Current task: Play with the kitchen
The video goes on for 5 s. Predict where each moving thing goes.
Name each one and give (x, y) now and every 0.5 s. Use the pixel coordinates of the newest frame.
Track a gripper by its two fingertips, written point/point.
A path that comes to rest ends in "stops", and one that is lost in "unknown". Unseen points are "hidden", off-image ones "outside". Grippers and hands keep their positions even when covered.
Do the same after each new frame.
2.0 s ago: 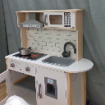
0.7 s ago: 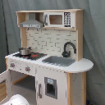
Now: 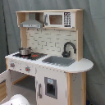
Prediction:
white oven door with window: (0, 89) (0, 89) (0, 89) (0, 89) (0, 89) (1, 89) (3, 90) (6, 91) (9, 92) (11, 92) (14, 91)
gripper: outside outside outside outside outside outside outside (1, 87)/(3, 94) (8, 87)/(10, 94) (11, 84)/(13, 92) (16, 82)/(17, 90)

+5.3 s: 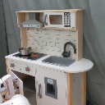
white oven door with window: (16, 91) (19, 90) (21, 89) (22, 88) stops
gripper: (18, 78)/(19, 86) (23, 78)/(25, 86) (27, 77)/(28, 85) (30, 76)/(30, 84) (29, 78)/(29, 86) (23, 78)/(24, 86) (17, 77)/(19, 85) (12, 75)/(15, 84) (7, 73)/(11, 81) (2, 71)/(8, 80) outside/(5, 78)

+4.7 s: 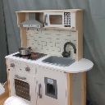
gripper: (0, 71)/(6, 79) outside/(4, 77) outside/(1, 75) outside/(2, 73) outside/(3, 73) (1, 64)/(6, 73) (4, 63)/(8, 71) (6, 63)/(10, 71) (8, 62)/(11, 71) (10, 60)/(13, 69) (12, 60)/(15, 68)

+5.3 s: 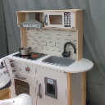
gripper: (13, 61)/(15, 69) (13, 63)/(15, 67) (14, 64)/(14, 64) (14, 64)/(14, 64) (14, 64)/(14, 64) (14, 64)/(14, 64) (14, 64)/(14, 64) (14, 64)/(14, 64) (14, 64)/(14, 64) (14, 64)/(14, 64) (10, 63)/(17, 64)

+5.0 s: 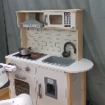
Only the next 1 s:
gripper: (10, 63)/(17, 64) (6, 63)/(12, 64) (3, 64)/(10, 66)

